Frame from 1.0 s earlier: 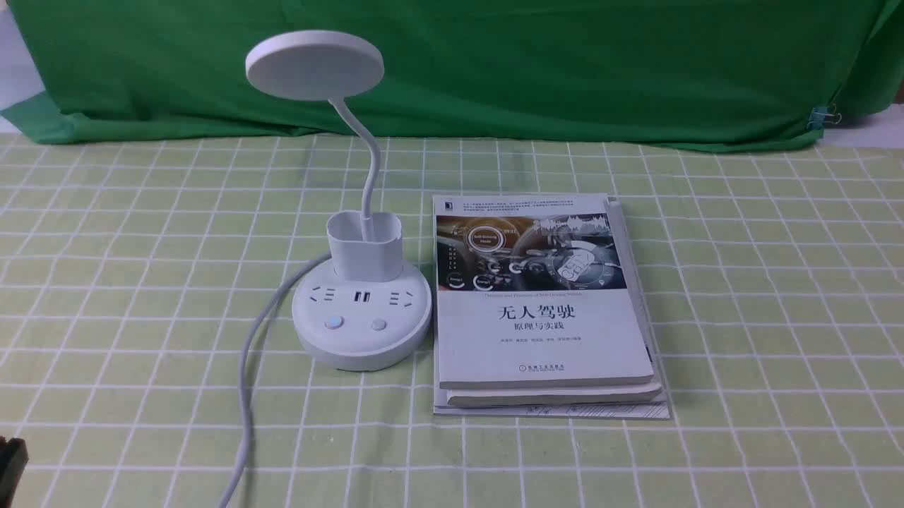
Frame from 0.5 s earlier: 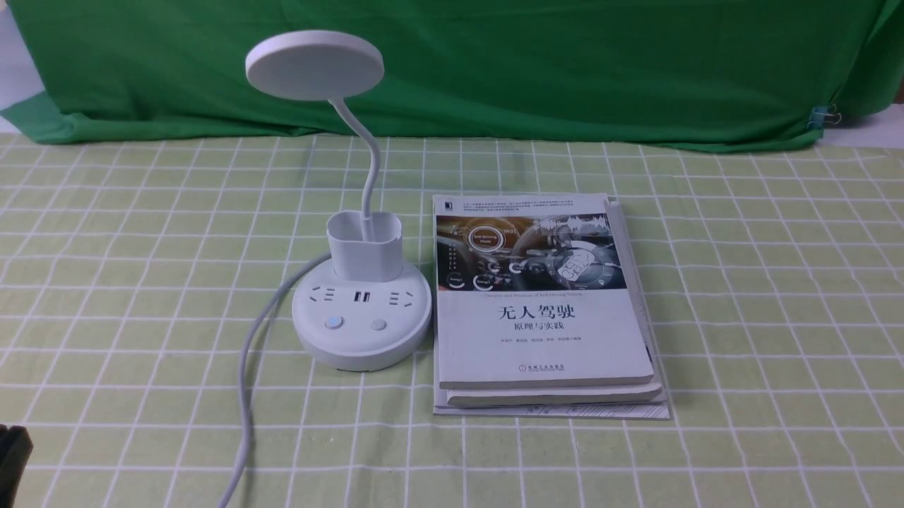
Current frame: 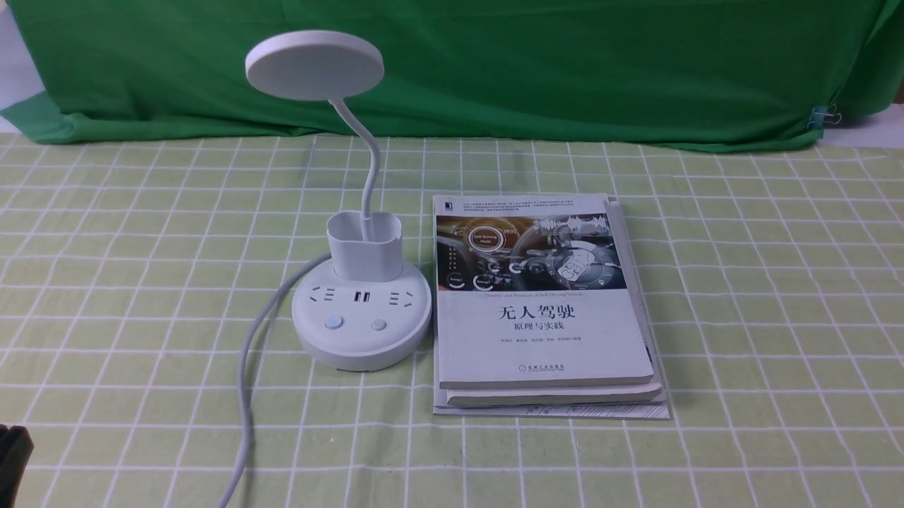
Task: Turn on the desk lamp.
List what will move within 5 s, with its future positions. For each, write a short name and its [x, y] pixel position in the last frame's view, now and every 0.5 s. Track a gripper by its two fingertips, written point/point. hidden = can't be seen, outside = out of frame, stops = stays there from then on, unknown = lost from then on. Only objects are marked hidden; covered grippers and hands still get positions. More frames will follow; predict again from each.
robot's left gripper: [1, 445]/[5, 445] outside outside [57, 242]/[60, 242] [241, 329]/[243, 329] [371, 301]/[373, 301] [388, 303]/[390, 304] [399, 309]/[401, 310] [387, 305]/[389, 305] [387, 310]/[389, 311] [386, 313]/[388, 313]

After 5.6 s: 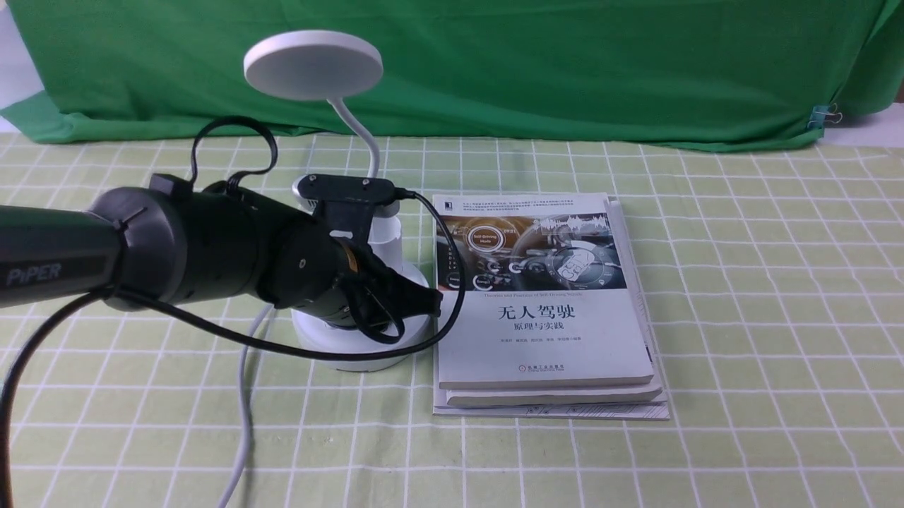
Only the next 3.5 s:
robot's left gripper: [389, 314]/[391, 314] [390, 279]/[391, 279] [341, 334]/[343, 335] [212, 347]/[215, 348] [132, 352]/[135, 353] [125, 350]/[128, 351] outside outside

